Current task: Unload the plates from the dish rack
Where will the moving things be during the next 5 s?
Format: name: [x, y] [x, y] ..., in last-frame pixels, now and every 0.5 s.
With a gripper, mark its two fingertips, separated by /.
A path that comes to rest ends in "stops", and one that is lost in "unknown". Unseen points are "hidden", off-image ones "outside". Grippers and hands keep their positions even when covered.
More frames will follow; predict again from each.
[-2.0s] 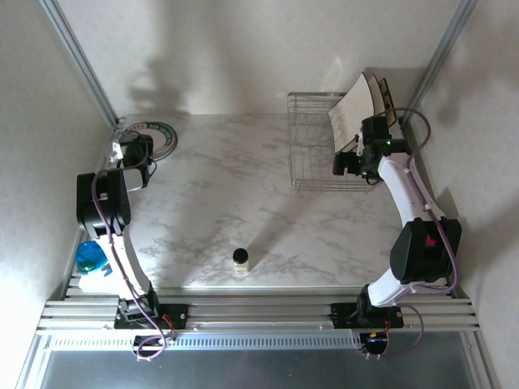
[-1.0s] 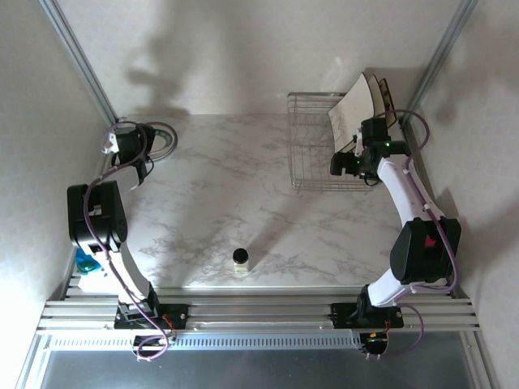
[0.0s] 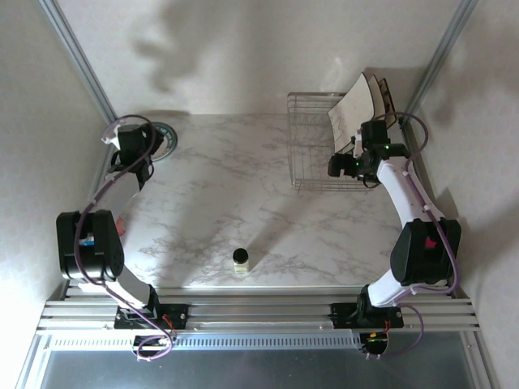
robot's left gripper: [134, 153]/[151, 132] [159, 144]/[188, 135] [176, 156]/[205, 153] [181, 156]/[208, 155] [183, 156]/[210, 154] stops
robot's right gripper: [334, 171]/[362, 175] [339, 149]/[368, 153] [346, 119]/[376, 121] [351, 116]/[379, 119] [349, 111]/[373, 114] [353, 110]/[370, 112] [358, 109]/[368, 111] [360, 109]/[363, 110] [357, 108]/[360, 108] [358, 109]/[360, 110] [367, 103]/[369, 104]

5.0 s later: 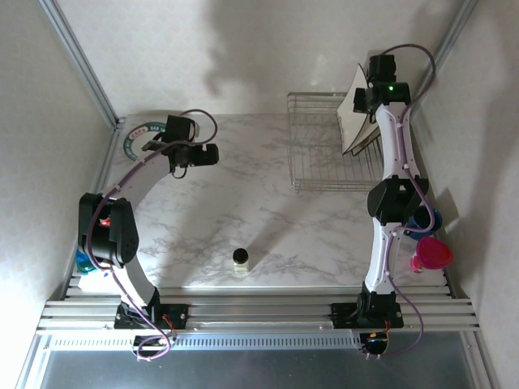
white square plate with dark rim: [354, 109] [347, 108] [327, 121] [295, 140] [277, 147] [262, 145] [257, 144] [257, 153] [232, 146] [207, 142] [197, 148]
robot's left gripper: [186, 157]/[213, 155] [183, 162]/[210, 160] [174, 166]/[202, 164] [185, 160]/[213, 158] [211, 164]/[233, 161] [230, 158]/[243, 154] [235, 153]/[235, 152] [233, 159]/[233, 158] [212, 153]/[213, 152] [190, 159]/[191, 158] [193, 165]/[194, 164]
robot's right gripper: [366, 104]/[369, 104] [370, 95]/[372, 96] [348, 123]/[350, 124] [321, 156]/[322, 157] [302, 161]/[302, 162] [288, 154]/[288, 155] [285, 155]/[285, 156] [285, 147]/[291, 158] [302, 133]/[324, 141] [334, 152]/[364, 155] [335, 155]/[366, 157]

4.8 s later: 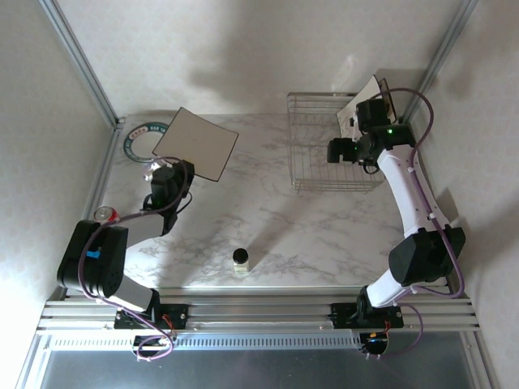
white square plate with dark rim: [196, 144] [199, 153] [204, 156] [209, 151] [211, 150] stops
robot's left gripper: [189, 163]/[189, 162] [198, 173]/[198, 171] [204, 174]/[203, 173] [210, 168]/[210, 167] [213, 166]/[213, 165] [214, 169]/[214, 162] [213, 171]/[211, 149] [208, 175]/[208, 151] [212, 178]/[214, 153] [214, 178]/[219, 154] [208, 189]/[218, 165]

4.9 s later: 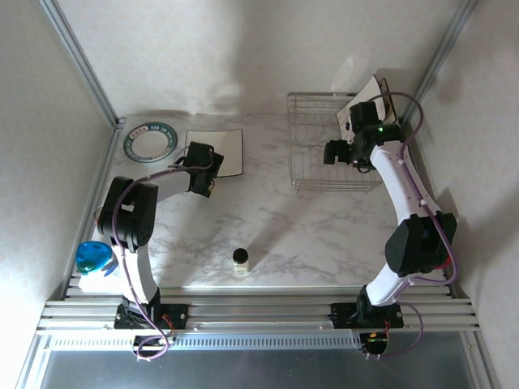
white square plate with dark rim: [362, 114] [362, 114] [362, 114] [362, 114] [362, 114] [360, 114] [358, 113] [356, 112] [355, 110] [356, 108] [356, 105]
robot's left gripper: [210, 186]/[219, 162] [200, 151]/[223, 136] [184, 142]/[213, 139] [185, 145]/[215, 144] [187, 149]/[216, 148] [189, 150]/[218, 149] [190, 150]/[218, 150] [190, 150]/[219, 150] [190, 155]/[218, 155] stops
robot's right gripper: [332, 159]/[361, 162] [338, 146]/[368, 150] [364, 126]/[394, 131] [366, 115]/[391, 120] [364, 110]/[387, 114] [367, 112]/[383, 115] [371, 112]/[377, 114] [372, 112]/[373, 112] [370, 111]/[371, 111] [373, 112]/[374, 112] [377, 106]/[379, 106]

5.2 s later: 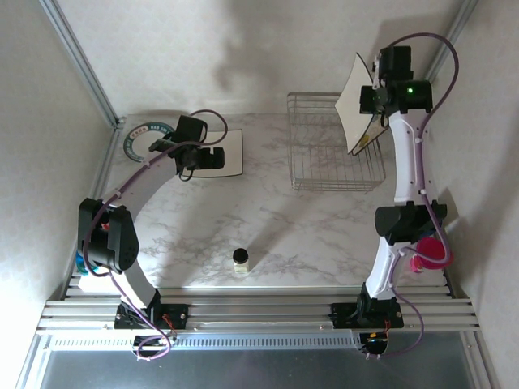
white square plate with dark rim: [356, 104] [322, 120] [293, 133] [287, 136] [279, 140] [274, 142] [271, 143] [270, 146] [262, 144] [242, 138] [218, 134]
robot's left gripper: [190, 160]/[218, 159] [192, 162]/[220, 161] [194, 160]/[222, 159] [204, 154]/[231, 153] [235, 148]/[251, 145] [243, 145]/[249, 141] [245, 148]/[248, 146] [244, 151]/[245, 150] [242, 153]/[243, 153] [226, 151]/[227, 150] [192, 145]/[193, 144]
robot's right gripper: [375, 102]/[376, 102] [355, 124]/[357, 125] [323, 148]/[324, 149] [315, 156]/[315, 157] [309, 158]/[309, 159] [306, 157]/[306, 157] [304, 157]/[304, 158] [302, 159]/[303, 159] [298, 148]/[304, 161] [309, 135]/[325, 146] [328, 137]/[353, 148]

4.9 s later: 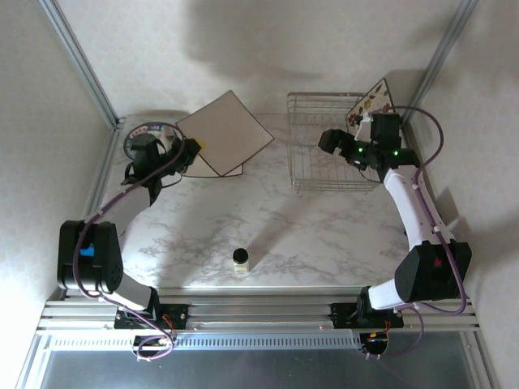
white square plate with dark rim: [225, 133] [189, 139] [193, 143] [200, 147] [204, 149] [207, 149] [209, 149] [209, 149] [210, 151] stops
robot's left gripper: [202, 145]/[202, 144] [178, 159]/[178, 158] [188, 164]/[188, 163] [199, 164]/[199, 162] [202, 168]/[202, 167] [206, 167]/[206, 165] [206, 166]/[206, 165] [206, 166]/[206, 165] [207, 170]/[208, 165] [206, 174]/[208, 162] [207, 177]/[210, 165]
robot's right gripper: [322, 142]/[344, 154] [340, 137]/[369, 145] [344, 133]/[375, 139] [362, 118]/[393, 123] [356, 131]/[386, 135] [354, 134]/[383, 138] stops

